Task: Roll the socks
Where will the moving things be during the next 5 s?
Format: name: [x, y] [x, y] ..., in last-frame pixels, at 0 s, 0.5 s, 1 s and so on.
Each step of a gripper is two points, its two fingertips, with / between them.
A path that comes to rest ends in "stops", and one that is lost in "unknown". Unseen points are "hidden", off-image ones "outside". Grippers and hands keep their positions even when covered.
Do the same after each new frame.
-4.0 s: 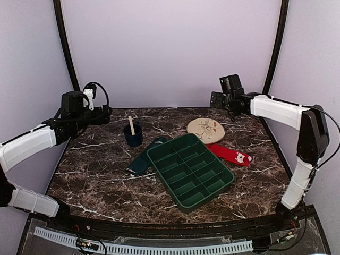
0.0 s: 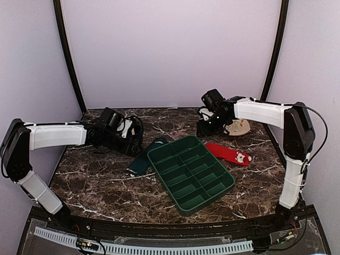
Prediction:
dark green sock: [147, 156] [146, 156] [145, 156] [143, 156] [139, 159] [137, 162] [137, 164] [137, 166] [137, 167] [137, 169] [141, 171]
green divided tray: [191, 174] [187, 172] [183, 170] [178, 167] [176, 154] [174, 144] [174, 138] [175, 132] [175, 127] stops
robot's left gripper: [127, 146]/[143, 151] [125, 152]/[141, 156] [121, 164]/[137, 167] [119, 165]/[136, 168] [113, 169]/[130, 171] [114, 173]/[131, 175] [114, 177]/[131, 181] [113, 178]/[131, 182] [114, 177]/[131, 182] [116, 173]/[134, 177] [123, 182]/[140, 189]
robot's right gripper: [197, 135]/[207, 134] [193, 142]/[202, 140] [195, 142]/[196, 142] [192, 138]/[193, 138] [193, 128]/[194, 128] [194, 123]/[194, 123] [200, 117]/[200, 117] [205, 115]/[206, 115] [201, 110]/[208, 113] [200, 95]/[210, 97] [187, 132]/[198, 130]

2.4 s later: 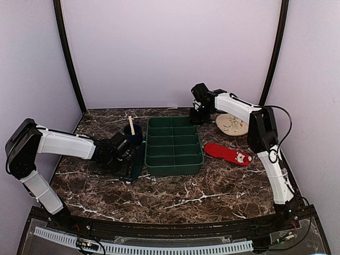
dark green sock: [137, 161] [137, 163] [137, 165] [137, 167] [137, 168] [138, 169] [155, 176] [173, 183] [170, 185] [167, 187] [167, 187]
green divided tray: [174, 145] [174, 139] [174, 133] [175, 128] stops
robot's left gripper: [113, 172]/[131, 174] [114, 176]/[131, 180] [113, 178]/[131, 182] [114, 178]/[131, 182] [116, 173]/[134, 177] [121, 181]/[138, 186] [136, 195]/[153, 204] [158, 192]/[172, 206] [137, 179]/[155, 194] [117, 167]/[137, 175] [112, 172]/[129, 176]
robot's right gripper: [194, 124]/[195, 124] [198, 118]/[198, 118] [204, 116]/[205, 116] [202, 110]/[208, 113] [200, 94]/[209, 97] [189, 128]/[199, 127] [191, 139]/[202, 137] [203, 155]/[214, 154] [196, 160]/[205, 159] [155, 177]/[166, 171] [150, 209]/[157, 201]

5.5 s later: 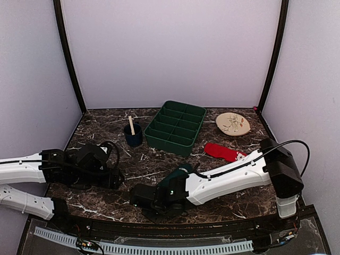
dark green sock: [167, 187] [167, 186] [168, 185] [169, 184] [171, 182] [173, 183] [174, 185] [176, 185] [176, 185] stops
robot's left gripper: [107, 176]/[124, 178] [102, 177]/[118, 179] [100, 178]/[117, 179] [100, 178]/[116, 179] [101, 178]/[117, 180] [118, 178]/[134, 184] [132, 185]/[144, 193] [144, 191]/[155, 203] [153, 191]/[164, 204] [158, 190]/[168, 202] [157, 190]/[167, 201]
robot's right gripper: [148, 212]/[154, 205] [148, 211]/[152, 206] [151, 208]/[154, 205] [154, 206]/[156, 203] [157, 203]/[157, 203] [158, 209]/[158, 209] [165, 207]/[165, 207] [169, 204]/[169, 204] [175, 201]/[175, 201] [177, 200]/[178, 200] [178, 199]/[179, 199]

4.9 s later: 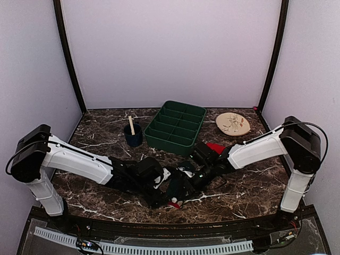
dark green sock: [178, 185] [181, 184] [183, 183] [185, 182] [187, 181] stops
robot's left gripper: [157, 190]/[167, 202] [158, 189]/[169, 199] [160, 189]/[170, 197] [160, 189]/[171, 197] [162, 189]/[173, 197] [163, 190]/[174, 197] [165, 193]/[175, 200] [166, 194]/[176, 201] [165, 195]/[175, 201] [165, 194]/[174, 200] [162, 192]/[173, 196]
robot's right gripper: [178, 199]/[178, 199] [179, 198]/[179, 198] [180, 193]/[185, 193] [187, 188]/[193, 188] [196, 178]/[203, 176] [191, 201]/[198, 194] [183, 210]/[191, 198] [183, 206]/[190, 193] [182, 203]/[187, 194] [180, 203]/[182, 199] [179, 203]/[180, 201]

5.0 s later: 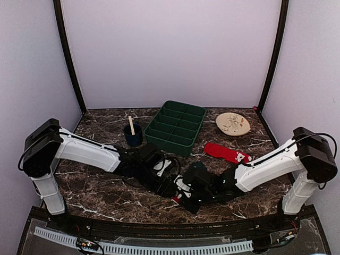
dark green sock: [189, 182] [189, 182] [189, 184] [188, 185] [189, 185] [189, 185] [189, 185] [189, 185] [188, 185] [186, 186] [182, 186]
robot's left gripper: [162, 191]/[173, 196] [153, 191]/[164, 195] [153, 194]/[162, 202] [160, 195]/[165, 207] [171, 199]/[171, 214] [173, 198]/[174, 213] [177, 199]/[176, 211] [180, 200]/[180, 209] [180, 204]/[180, 205] [178, 206]/[178, 207] [174, 205]/[175, 206]
robot's right gripper: [179, 203]/[180, 201] [183, 202]/[184, 201] [188, 205]/[189, 204] [185, 205]/[186, 205] [185, 206]/[186, 206] [186, 206]/[186, 206] [188, 206]/[188, 206] [188, 206]/[188, 206] [187, 206]/[189, 205] [187, 199]/[194, 198] [195, 194]/[201, 192]

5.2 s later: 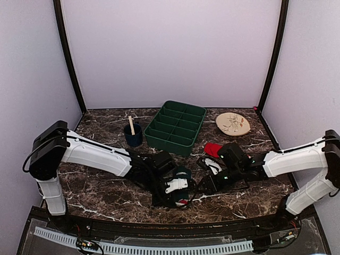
dark green sock: [181, 186] [176, 189] [172, 188] [170, 188] [168, 189] [168, 189] [167, 189] stops
robot's left gripper: [174, 206]/[174, 207] [170, 210]/[170, 211] [168, 209]/[168, 210] [167, 210]/[167, 210] [165, 210]/[165, 211] [165, 211]/[165, 211] stops
robot's right gripper: [196, 190]/[203, 187] [191, 194]/[197, 188] [189, 199]/[195, 192] [180, 207]/[185, 198] [174, 210]/[180, 198] [174, 213]/[177, 202] [172, 212]/[174, 202] [171, 211]/[174, 202] [169, 211]/[172, 201] [168, 214]/[170, 206] [169, 213]/[170, 210]

